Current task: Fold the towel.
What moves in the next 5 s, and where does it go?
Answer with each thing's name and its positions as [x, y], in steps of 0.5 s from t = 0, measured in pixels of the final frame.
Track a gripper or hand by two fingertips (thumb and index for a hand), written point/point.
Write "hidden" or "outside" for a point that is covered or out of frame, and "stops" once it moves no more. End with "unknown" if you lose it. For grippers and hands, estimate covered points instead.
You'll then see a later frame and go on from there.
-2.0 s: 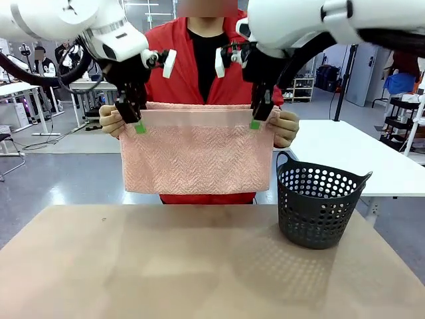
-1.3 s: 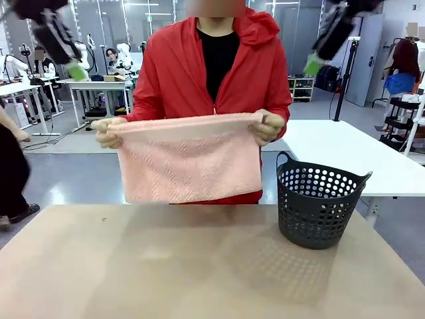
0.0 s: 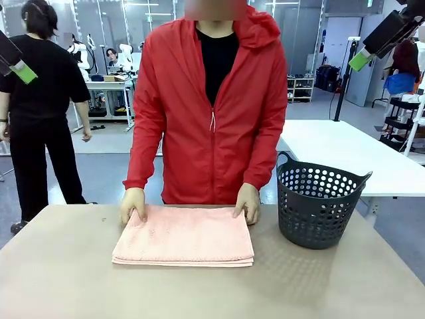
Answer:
pink towel: [184, 237] [209, 234] [220, 233] [211, 256] [203, 274] stops
black perforated basket: [319, 203] [319, 203] [319, 203] [319, 203] [319, 203] [319, 203] [318, 202] [312, 196] [312, 178] [326, 121] [331, 126]
hand on the left: [143, 220]/[126, 223] [207, 199]/[208, 197] [249, 201]/[243, 207] [201, 195]/[198, 200] [159, 193]/[157, 197] [146, 203]/[139, 209] [156, 207]/[150, 212] [167, 207]/[161, 212] [191, 204]/[185, 209] [257, 188]/[252, 193] [270, 184]/[276, 185]
hand on the right: [235, 216]/[249, 222] [236, 217]/[249, 223] [249, 209]/[250, 220] [232, 230]/[242, 238] [221, 244]/[236, 251] [236, 222]/[241, 231] [256, 189]/[259, 193] [269, 171]/[277, 177] [283, 149]/[293, 156] [300, 117]/[302, 127] [310, 109]/[310, 120]
robot's left gripper: [29, 80]/[8, 70] [29, 80]/[8, 70] [29, 80]/[8, 70] [29, 80]/[8, 70] [29, 80]/[8, 70] [29, 80]/[8, 70] [29, 80]/[8, 70] [38, 98]/[19, 93] [82, 176]/[66, 178] [124, 226]/[111, 232] [156, 250]/[142, 260]

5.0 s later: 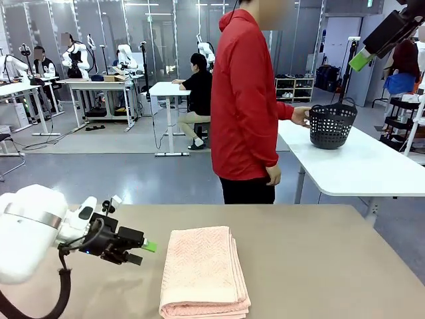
pink towel: [203, 274] [203, 274] [203, 274] [203, 274] [205, 274] [169, 270] [133, 267] [95, 263] [50, 257] [48, 260] [48, 261]
hand on the left: [270, 184]/[276, 185] [269, 188]/[276, 189] [263, 192]/[270, 193] [272, 199]/[279, 200] [270, 199]/[277, 200] [269, 191]/[276, 192] [268, 183]/[274, 183] [268, 177]/[274, 178] [272, 183]/[278, 183] [273, 177]/[279, 176] [273, 179]/[279, 179]
hand on the right: [310, 109]/[310, 120] [313, 111]/[312, 127] [289, 143]/[288, 148] outside outside outside outside outside outside outside outside
robot's left gripper: [156, 250]/[142, 260] [167, 256]/[155, 269] [180, 253]/[171, 270] [183, 257]/[178, 266] [182, 260]/[177, 267] [175, 260]/[174, 263] [143, 252]/[142, 254] [70, 248]/[68, 250] [33, 243]/[31, 245] [30, 235]/[13, 248] [22, 232]/[1, 244]

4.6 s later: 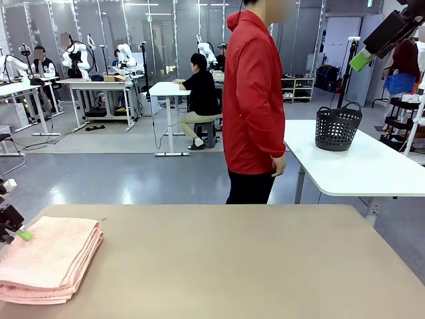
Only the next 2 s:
robot's left gripper: [28, 237]/[13, 248] [21, 231]/[0, 244] stops

